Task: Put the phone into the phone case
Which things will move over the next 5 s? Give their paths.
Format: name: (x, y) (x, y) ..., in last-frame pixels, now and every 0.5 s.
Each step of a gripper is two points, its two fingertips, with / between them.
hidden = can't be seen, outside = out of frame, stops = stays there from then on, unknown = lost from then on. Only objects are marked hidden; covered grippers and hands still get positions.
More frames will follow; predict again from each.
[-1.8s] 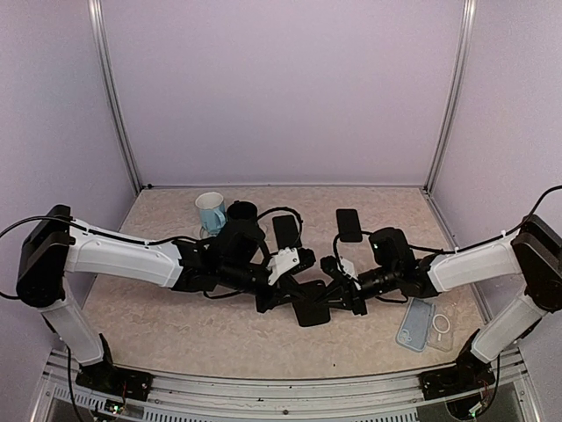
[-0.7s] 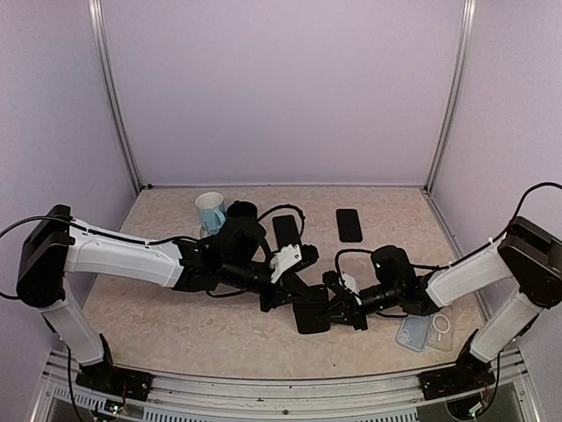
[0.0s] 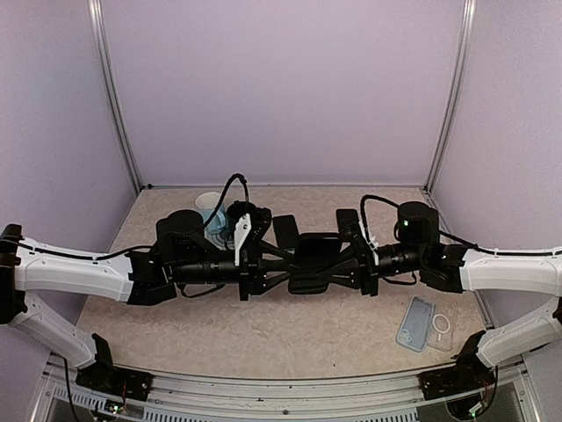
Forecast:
black phone in black case: (314, 263) (314, 266) (312, 271) (277, 276) (248, 281) (250, 286) stops
light blue phone case: (416, 324) (416, 324) (416, 324) (416, 324) (416, 324) (416, 324) (416, 324) (416, 324) (399, 318) (366, 312) (305, 328)
clear phone case with white ring: (442, 324) (442, 324) (442, 324) (442, 324) (442, 324) (442, 324) (442, 324) (442, 324) (436, 320) (428, 314) (427, 314)
robot's left gripper: (295, 259)/(298, 271) (302, 253)/(307, 270) (311, 239)/(316, 250) (190, 190)/(223, 192) (185, 218)/(217, 219) (191, 223)/(223, 223) (220, 219)/(251, 220) (231, 219)/(260, 221) (231, 220)/(260, 222) (229, 215)/(258, 217) (218, 216)/(247, 219)
robot's right gripper: (318, 276)/(318, 273) (317, 282)/(316, 279) (316, 283)/(316, 280) (286, 269)/(288, 268) (249, 290)/(251, 291) (257, 291)/(265, 293) (345, 278)/(360, 276) (409, 307)/(427, 310) (399, 304)/(407, 306) (347, 290)/(347, 291) (286, 364)/(287, 360)

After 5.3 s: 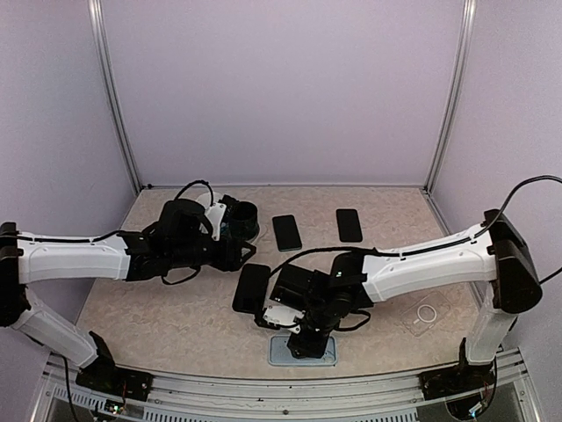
light blue phone case: (302, 351) (302, 351) (300, 343) (308, 334) (310, 334) stops
black phone: (349, 225) (349, 225) (349, 225) (349, 225) (349, 225) (349, 225) (349, 225) (349, 225) (362, 255) (373, 292) (374, 295)
robot's left gripper: (236, 245)/(255, 251) (283, 317)/(290, 325) (281, 322)/(287, 329) (277, 329)/(283, 337) (279, 319)/(286, 327) (277, 311)/(285, 318) (232, 235)/(262, 249) (224, 233)/(255, 247) (226, 237)/(257, 250) (230, 241)/(260, 256) (263, 281)/(280, 300)
robot's right gripper: (295, 357)/(299, 346) (333, 386)/(334, 386) (334, 348)/(334, 348) (310, 307)/(310, 307) (335, 329)/(335, 329) (352, 302)/(360, 301) (338, 217)/(368, 217) (337, 226)/(360, 225) (351, 261)/(374, 256) (357, 293)/(386, 285) (358, 294)/(380, 287)

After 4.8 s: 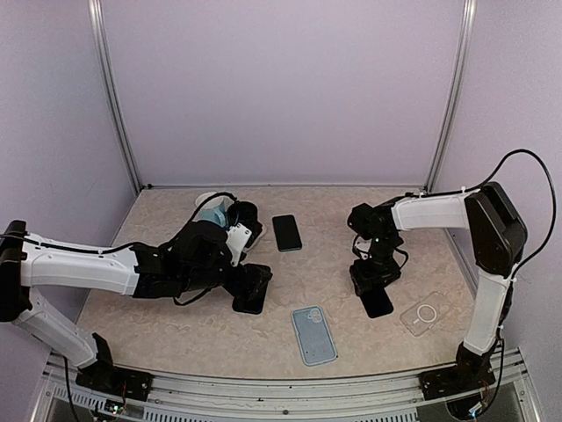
light blue phone case: (313, 335) (313, 335) (325, 332) (342, 328) (342, 328) (342, 328) (340, 329) (341, 330) (343, 330) (337, 328) (322, 319)
black phone: (374, 296) (374, 292) (372, 288) (362, 292) (346, 324) (342, 325) (341, 327) (342, 329) (343, 329) (337, 327) (322, 318)
robot's left gripper: (245, 257)/(270, 276) (274, 327)/(282, 343) (305, 325)/(312, 340) (317, 323)/(324, 338) (288, 281)/(299, 295) (281, 288)/(293, 301) (280, 286)/(291, 299) (278, 286)/(290, 299) (278, 286)/(290, 299) (279, 283)/(294, 294) (286, 285)/(306, 288)
robot's right gripper: (358, 294)/(380, 287) (358, 291)/(381, 285) (361, 277)/(384, 273) (346, 280)/(371, 276) (329, 317)/(357, 313) (326, 318)/(354, 314) (325, 324)/(353, 320) (325, 335)/(363, 326) (330, 346)/(361, 338) (326, 344)/(353, 334) (314, 334)/(339, 323)

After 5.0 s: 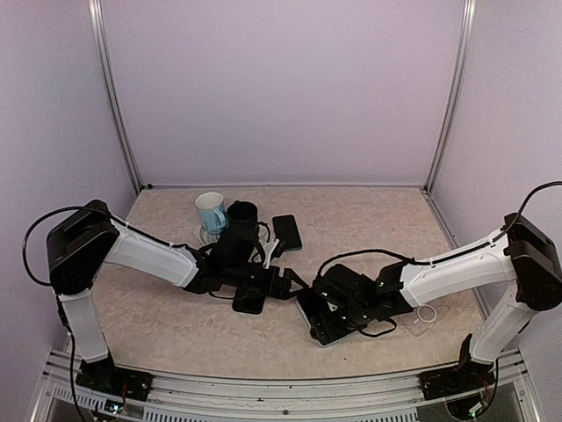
light blue phone case: (321, 318) (318, 314) (320, 309) (322, 308) (322, 310) (325, 310) (325, 308) (326, 306) (327, 306) stops
black phone: (321, 317) (318, 313) (320, 308) (322, 308) (322, 310) (325, 311) (325, 309) (326, 307) (327, 307) stops
robot's left gripper: (287, 286)/(307, 289) (298, 291)/(312, 288) (309, 283)/(312, 282) (316, 283)/(319, 286) (318, 289)/(319, 295) (324, 291)/(324, 297) (307, 303)/(308, 314) (318, 292)/(318, 313) (322, 287)/(323, 305) (323, 289)/(324, 295) (326, 287)/(327, 294)
robot's right gripper: (313, 333)/(338, 322) (308, 326)/(332, 316) (310, 321)/(334, 311) (324, 308)/(349, 295) (333, 302)/(339, 279) (332, 309)/(331, 307) (331, 308)/(331, 305) (332, 306)/(332, 303) (334, 304)/(334, 301) (335, 309)/(334, 299) (333, 304)/(333, 287)

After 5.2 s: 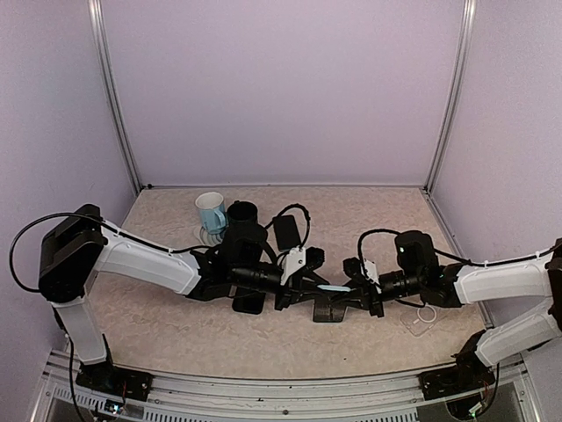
light blue phone case: (331, 303) (332, 295) (331, 284) (327, 277) (319, 270) (317, 284) (318, 285) (319, 284) (319, 285) (320, 275) (317, 264)
black phone: (331, 304) (332, 296) (331, 285) (327, 278) (319, 271) (318, 285) (318, 286) (319, 285) (320, 286) (320, 276) (317, 265)
robot's left gripper: (326, 287)/(327, 294) (313, 288)/(316, 314) (322, 292)/(323, 296) (329, 279)/(330, 287) (317, 277)/(318, 281) (315, 294)/(316, 299) (320, 292)/(321, 297) (320, 290)/(322, 299) (322, 287)/(323, 291) (317, 277)/(318, 281) (314, 263)/(314, 267)
robot's right gripper: (334, 299)/(334, 296) (337, 293)/(336, 290) (339, 282)/(338, 278) (333, 272)/(332, 267) (334, 270)/(331, 238) (326, 277)/(320, 248) (327, 285)/(322, 263) (327, 280)/(327, 276) (331, 282)/(329, 274) (336, 277)/(334, 260) (327, 265)/(326, 262)

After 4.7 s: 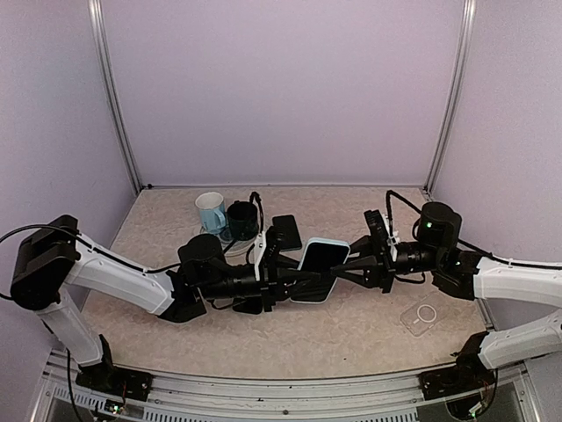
light blue phone case: (320, 271) (315, 261) (300, 278) (290, 292) (292, 296) stops
black phone: (320, 272) (315, 261) (300, 279) (289, 292) (292, 295) stops
clear phone case with white ring: (427, 314) (427, 314) (427, 314) (427, 314) (427, 314) (427, 314) (416, 304) (386, 276) (362, 279) (349, 290) (348, 293)
robot's left gripper: (317, 271)/(318, 275) (308, 249)/(315, 272) (231, 231)/(258, 241) (211, 237)/(238, 245) (206, 238)/(234, 245) (207, 240)/(234, 248) (198, 240)/(225, 248) (198, 241)/(225, 250) (189, 232)/(216, 238) stops
robot's right gripper: (332, 270)/(331, 260) (326, 262)/(325, 259) (308, 258)/(309, 258) (294, 285)/(296, 285) (312, 271)/(324, 272) (406, 270)/(422, 278) (414, 291)/(428, 301) (393, 276)/(393, 276) (324, 287)/(324, 287) (329, 282)/(332, 282) (284, 223)/(314, 221)

